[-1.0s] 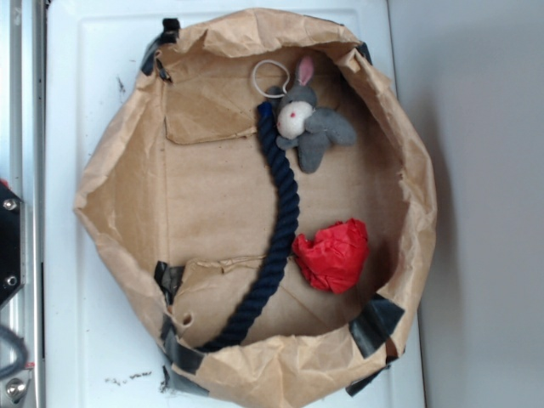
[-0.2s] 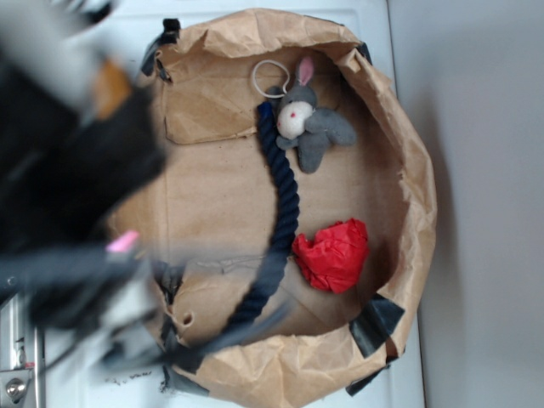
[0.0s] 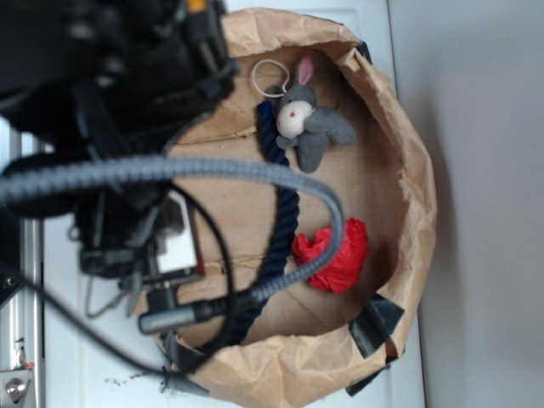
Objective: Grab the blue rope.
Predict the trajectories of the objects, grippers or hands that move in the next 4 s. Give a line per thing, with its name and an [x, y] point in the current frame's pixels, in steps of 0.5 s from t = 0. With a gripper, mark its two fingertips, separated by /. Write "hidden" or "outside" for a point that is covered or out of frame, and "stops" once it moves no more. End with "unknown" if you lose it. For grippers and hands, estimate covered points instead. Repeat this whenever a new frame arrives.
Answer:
dark blue rope: [281, 240] [281, 240] [281, 240] [281, 240] [283, 241] [287, 243] [295, 240] [273, 238] [195, 270]
crumpled red paper: [332, 256] [332, 256] [332, 256] [330, 269] [336, 276] [333, 283] [335, 286] [317, 288] [275, 304]
gray plush bunny: [310, 122] [310, 122] [310, 122] [310, 122] [311, 122] [312, 124] [311, 124] [302, 124] [281, 133]
brown paper bag: [264, 208] [264, 208] [264, 208] [264, 208] [262, 207] [263, 209] [263, 209] [258, 210] [247, 224]
black robot gripper: [157, 153]/[157, 229] [214, 146]/[214, 215] [310, 157]/[310, 225] [282, 210]/[280, 275] [262, 242]/[257, 303] [275, 263]/[262, 316] [264, 281]/[263, 303] [196, 278]/[207, 299] [102, 316]/[113, 338]

